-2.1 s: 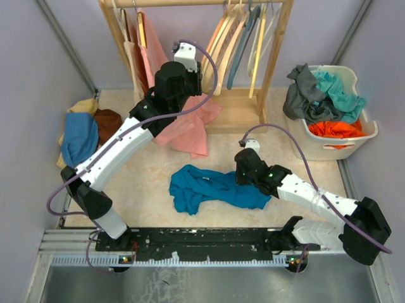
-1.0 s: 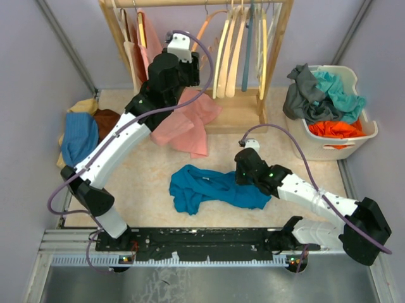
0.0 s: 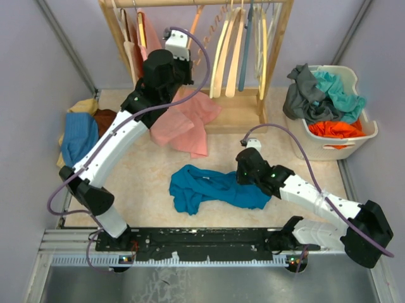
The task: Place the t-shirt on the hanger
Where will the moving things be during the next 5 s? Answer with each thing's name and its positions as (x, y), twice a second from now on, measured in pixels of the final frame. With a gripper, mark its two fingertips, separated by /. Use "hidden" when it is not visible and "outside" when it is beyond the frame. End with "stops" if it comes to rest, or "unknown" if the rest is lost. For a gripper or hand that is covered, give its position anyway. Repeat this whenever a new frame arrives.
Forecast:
orange hanger: (197, 38) (184, 45) (170, 57) (162, 90) (163, 129) (164, 159) (166, 178) (168, 185) (172, 185) (176, 182) (180, 180)
robot's left gripper: (188, 60)/(191, 61) (171, 71)/(174, 71) (153, 87)/(156, 88) (136, 117)/(139, 118) (142, 153)/(144, 154) (143, 179)/(145, 180) (145, 195)/(147, 197) (148, 201)/(150, 202) (153, 201)/(155, 202) (158, 197)/(159, 198) (162, 194)/(164, 196)

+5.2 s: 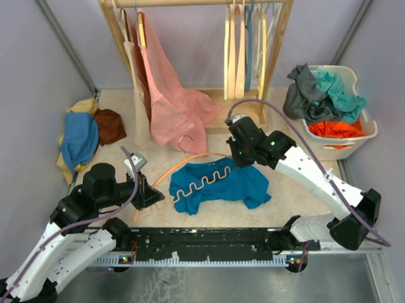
orange hanger: (182, 179) (181, 176) (182, 171) (183, 167) (185, 162) (188, 157) (190, 153) (190, 152) (187, 151) (184, 150) (184, 148)
teal blue t-shirt: (219, 184) (219, 182) (219, 181) (219, 179) (219, 176) (224, 172) (230, 169) (230, 167) (228, 165) stops
robot's left gripper: (163, 194)/(165, 195) (164, 193)/(165, 195) (163, 187)/(165, 189) (166, 185)/(168, 186) (165, 177)/(166, 179) (168, 172)/(169, 175) (171, 169)/(173, 171) (171, 168)/(173, 171) (168, 167)/(169, 170) (161, 167)/(163, 169) (162, 166)/(163, 168)
robot's right gripper: (235, 162)/(235, 162) (227, 155)/(227, 155) (231, 158)/(231, 158) (226, 147)/(226, 147) (227, 146)/(227, 146) (238, 143)/(238, 143) (230, 134)/(230, 134) (212, 136)/(212, 136) (196, 136)/(196, 136) (211, 134)/(211, 134) (208, 129)/(208, 129)

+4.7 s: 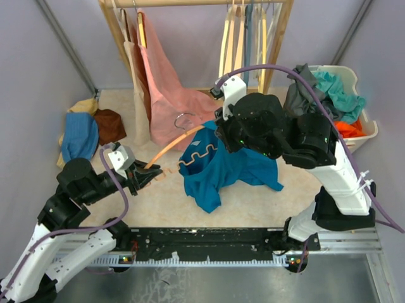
orange hanger: (184, 150) (185, 146) (187, 145) (191, 142) (193, 139) (190, 136) (183, 134) (179, 133) stops
teal blue t-shirt: (228, 163) (228, 163) (228, 157) (231, 150) (235, 145) (234, 142) (224, 139) (217, 133) (215, 135) stops
robot's left gripper: (161, 166)/(162, 168) (164, 165)/(166, 167) (164, 163)/(165, 166) (164, 163)/(166, 165) (172, 163)/(173, 166) (168, 167)/(169, 170) (161, 167)/(162, 170) (156, 169)/(157, 171) stops
robot's right gripper: (216, 132)/(216, 132) (192, 132)/(192, 132) (184, 132)/(184, 132) (176, 141)/(176, 141) (177, 143)/(177, 143) (180, 147)/(191, 137) (223, 145)/(241, 136) (278, 130)/(297, 130) (262, 117)/(280, 118) (259, 113)/(278, 114) (253, 123)/(269, 127)

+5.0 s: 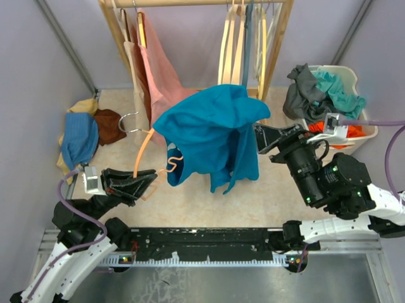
orange hanger: (176, 133) (176, 133) (176, 133) (175, 132) (175, 132) (176, 131) (181, 130) (183, 125) (185, 126) stops
teal blue t-shirt: (213, 133) (212, 133) (211, 133) (212, 131) (214, 129) (217, 125) (215, 130) (212, 124) (214, 128) (217, 132) (216, 128)
robot's left gripper: (154, 170)/(155, 172) (154, 170)/(155, 172) (154, 170)/(155, 172) (154, 170)/(155, 172) (154, 170)/(155, 172) (153, 171)/(154, 174) (159, 171)/(159, 173) (164, 164)/(164, 167) stops
robot's right gripper: (255, 123)/(270, 127) (267, 111)/(276, 119) (255, 108)/(261, 114) (264, 99)/(265, 100) (264, 70)/(264, 70) (253, 24)/(253, 24) (221, 33)/(221, 33) (219, 35)/(219, 35) (241, 39)/(241, 39) (241, 59)/(265, 64) (238, 109)/(262, 105)

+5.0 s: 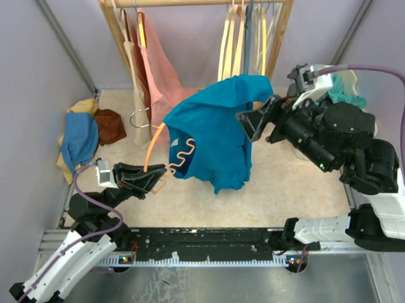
orange hanger: (186, 125) (188, 124) (187, 124) (185, 123) (188, 122) (187, 121) (189, 121) (190, 125) (194, 131) (197, 132) (198, 132)
teal blue t-shirt: (216, 128) (218, 128) (217, 127) (215, 126) (217, 125) (216, 124) (218, 126) (219, 129) (225, 137) stops
robot's left gripper: (164, 164)/(165, 167) (165, 163)/(166, 166) (164, 164)/(166, 166) (163, 163)/(164, 166) (165, 163)/(166, 165) (166, 161)/(167, 164) (168, 159)/(169, 161) (168, 159)/(169, 162) (169, 164)/(170, 167) (172, 161)/(173, 164) (174, 162)/(175, 165)
robot's right gripper: (235, 113)/(257, 109) (171, 163)/(190, 148) (169, 145)/(188, 134) (182, 130)/(200, 121) (181, 126)/(193, 119) (181, 122)/(181, 122) (168, 134)/(168, 134) (172, 136)/(172, 136) (195, 136)/(195, 136) (184, 145)/(184, 145) (170, 144)/(170, 144)

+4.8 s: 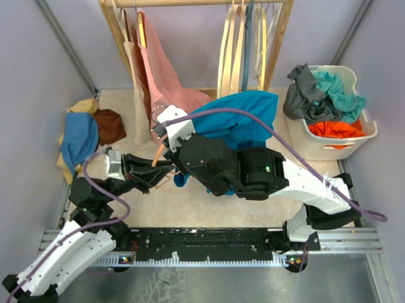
orange hanger: (197, 131) (200, 136) (202, 135) (203, 136) (203, 135) (205, 138) (207, 142) (211, 148) (211, 163) (222, 163) (227, 153)
teal blue t-shirt: (227, 136) (230, 143) (232, 143) (234, 141) (234, 139) (236, 144) (238, 149) (239, 155) (236, 168) (244, 169) (251, 164)
robot's left gripper: (173, 161)/(174, 164) (174, 165)/(175, 168) (174, 165)/(175, 168) (176, 165)/(177, 167) (176, 164)/(177, 166) (177, 165)/(178, 168) (179, 167)/(179, 170) (182, 168)/(183, 171) (179, 156)/(181, 165) (172, 152)/(174, 159) (166, 171)/(168, 175)
robot's right gripper: (171, 145)/(171, 145) (169, 149)/(180, 139) (170, 150)/(182, 138) (175, 136)/(189, 125) (163, 135)/(180, 122) (167, 128)/(181, 118) (177, 128)/(180, 125) (186, 128)/(186, 128) (197, 142)/(197, 142) (219, 139)/(219, 139) (224, 122)/(224, 122)

